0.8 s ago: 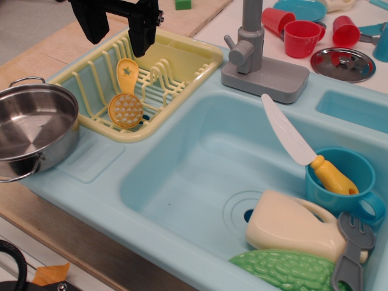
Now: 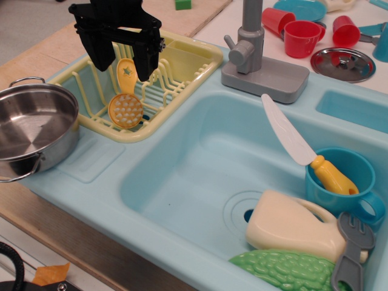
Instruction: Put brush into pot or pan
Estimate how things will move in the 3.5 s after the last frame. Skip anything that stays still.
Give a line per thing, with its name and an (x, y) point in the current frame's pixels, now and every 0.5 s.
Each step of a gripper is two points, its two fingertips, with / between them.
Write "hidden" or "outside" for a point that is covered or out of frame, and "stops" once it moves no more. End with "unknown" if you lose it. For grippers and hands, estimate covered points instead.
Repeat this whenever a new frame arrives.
yellow dish brush: (126, 96) (127, 97) (128, 98) (127, 92) (114, 59) (96, 37) (55, 62) (22, 81)
black robot gripper: (102, 70)/(144, 81) (106, 88)/(145, 95) (110, 105)/(146, 109) (110, 113)/(145, 114) (95, 79)/(133, 84) (75, 57)/(116, 64) (34, 82)/(79, 88) (1, 103)/(49, 107)

